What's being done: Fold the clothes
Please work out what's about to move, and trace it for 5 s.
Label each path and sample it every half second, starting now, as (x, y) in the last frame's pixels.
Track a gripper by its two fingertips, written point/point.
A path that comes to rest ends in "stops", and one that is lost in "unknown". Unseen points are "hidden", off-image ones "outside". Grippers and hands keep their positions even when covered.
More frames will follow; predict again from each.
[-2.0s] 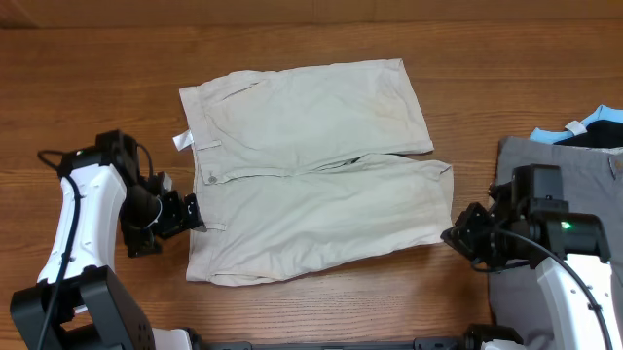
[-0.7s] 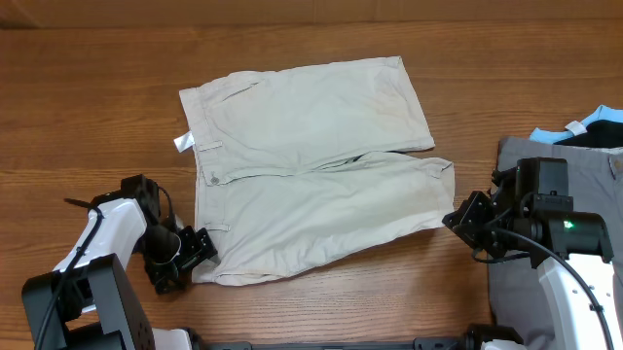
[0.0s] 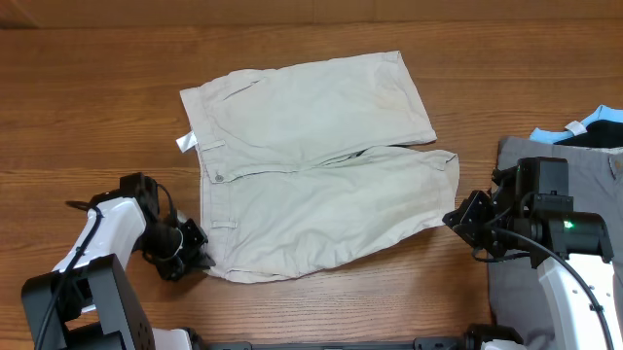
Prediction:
beige shorts: (311, 167) (312, 161) (313, 156) (302, 170) (295, 173) (296, 169) (291, 169) (287, 170) stops
robot's left gripper: (212, 263)/(212, 263) (192, 213)/(192, 212) (153, 191)/(153, 191) (135, 176)/(135, 176) (151, 170)/(151, 170) (151, 150)/(152, 149) (124, 165)/(149, 153) (213, 173)/(213, 172) (191, 209)/(192, 209) (184, 210)/(187, 209) (184, 209)/(188, 208)
robot's right gripper: (446, 221)/(446, 221) (447, 218)/(447, 218) (485, 190)/(485, 190) (465, 138)/(465, 138) (417, 112)/(417, 112) (412, 90)/(412, 90) (426, 102)/(465, 123) (395, 166)/(399, 167) (408, 205)/(416, 208) (397, 197)/(416, 208) (390, 191)/(392, 192)

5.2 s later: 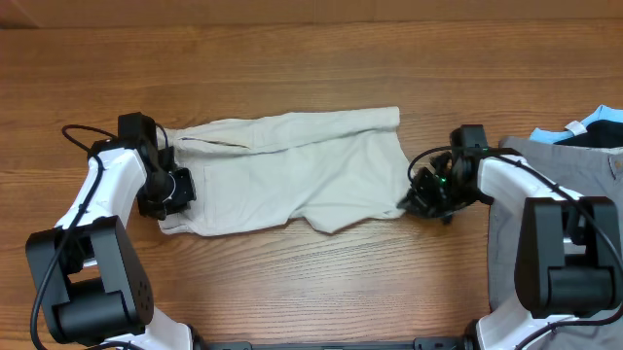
beige shorts: (285, 173) (311, 181) (318, 183) stops
robot's left gripper: (184, 208)/(188, 206) (184, 208)/(194, 204) (191, 176)/(198, 173) (208, 169)/(208, 169) (226, 171)/(228, 171) (234, 162)/(236, 162) (216, 163)/(217, 162) (209, 167)/(211, 166) (201, 146)/(205, 145) (292, 133)/(292, 133) (269, 138)/(269, 138)
robot's right gripper: (401, 209)/(402, 209) (434, 217)/(436, 218) (449, 175)/(457, 179) (384, 162)/(384, 162) (352, 96)/(352, 96) (373, 122)/(373, 122) (389, 159)/(389, 159) (407, 201)/(407, 201) (430, 215)/(430, 215) (401, 179)/(401, 179) (408, 214)/(408, 214)

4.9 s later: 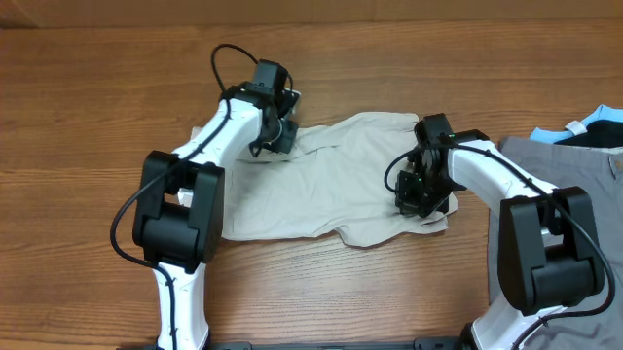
beige shorts: (321, 182) (317, 186) (317, 186) (317, 186) (314, 185) (311, 185) (311, 185) (311, 185) (305, 187) (295, 190) (288, 190)
robot's left gripper: (278, 141)/(278, 141) (224, 123)/(227, 123) (227, 91)/(228, 91) (278, 156)/(279, 156) (247, 151)/(253, 151) (201, 109)/(214, 109) (217, 118)/(221, 118) (272, 205)/(274, 205) (267, 240)/(269, 239) (248, 246)/(250, 245) (219, 213)/(227, 211)
robot's right gripper: (404, 212)/(404, 212) (416, 222)/(416, 222) (405, 197)/(405, 197) (364, 167)/(364, 167) (385, 185)/(385, 185) (418, 193)/(419, 193) (380, 185)/(380, 185) (364, 188)/(364, 188) (349, 185)/(349, 185) (391, 137)/(391, 137) (390, 177)/(390, 177)

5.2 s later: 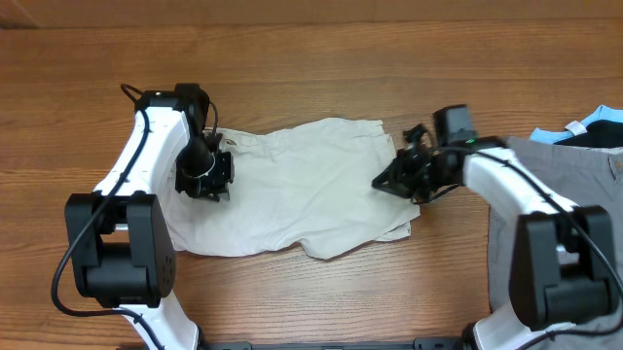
robot's left gripper: (220, 200)/(229, 198) (235, 230)/(242, 229) (219, 220)/(228, 218) (140, 192)/(183, 168) (139, 233)/(169, 201) (148, 209)/(179, 187) (165, 200)/(193, 183) (165, 199)/(187, 180) (170, 196)/(189, 177) (170, 200)/(189, 179) (165, 200)/(184, 177)
robot's right gripper: (373, 186)/(373, 186) (379, 187)/(379, 187) (420, 190)/(420, 190) (424, 170)/(441, 182) (403, 201)/(431, 214) (391, 203)/(419, 212) (392, 203)/(418, 212) (394, 206)/(395, 207) (300, 226)/(300, 226) (300, 235)/(300, 235) (301, 235)/(301, 235)

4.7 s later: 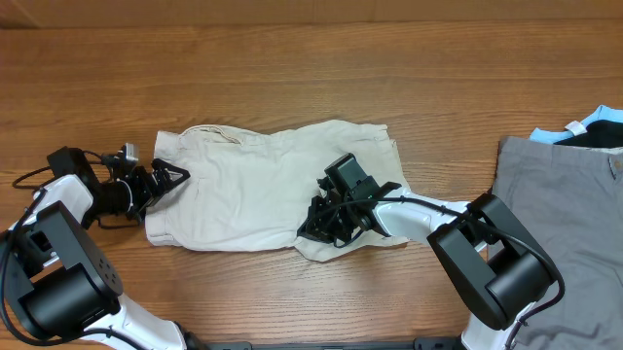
beige shorts: (280, 190) (280, 190) (288, 193) (282, 195) (229, 191) (262, 190) (287, 199) (292, 200) (292, 198) (292, 198) (299, 201)
robot's left gripper: (168, 200)/(188, 177) (166, 198)/(182, 178) (204, 191)/(209, 187) (187, 200)/(189, 198) (133, 169)/(137, 167) (222, 147)/(227, 147) (281, 172)/(287, 172) (294, 179)/(334, 177) (273, 136)/(324, 130) (259, 103)/(265, 103) (248, 107)/(259, 107)
robot's right gripper: (300, 235)/(300, 235) (301, 235)/(301, 235) (301, 236)/(301, 236) (307, 238)/(307, 238) (355, 191)/(355, 191) (407, 185)/(408, 185) (418, 186)/(418, 186) (418, 186)/(418, 187) (407, 180)/(408, 181) (307, 202)/(308, 202) (367, 229)/(367, 229)

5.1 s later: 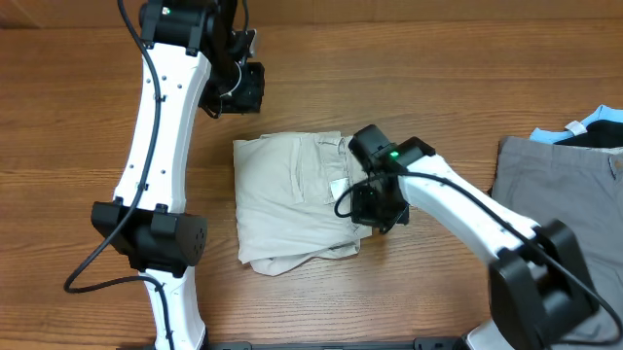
beige shorts: (300, 201) (300, 201) (303, 202) (303, 202) (303, 202) (305, 203) (307, 205) (310, 207) stops
robot's left gripper: (245, 113)/(260, 112) (260, 140)/(276, 140) (318, 147)/(333, 152) (328, 143)/(342, 149) (329, 142)/(342, 148) (328, 151)/(340, 156) (328, 149)/(342, 154) (308, 135)/(326, 138) (274, 145)/(284, 146) (287, 180)/(295, 181) (258, 148)/(258, 148)
robot's right gripper: (366, 221)/(366, 221) (336, 208)/(336, 208) (380, 232)/(380, 232) (363, 227)/(363, 227) (339, 215)/(339, 215) (369, 206)/(369, 206) (348, 246)/(348, 246) (358, 248)/(358, 248) (333, 210)/(333, 210) (313, 239)/(313, 239) (321, 255)/(321, 255)

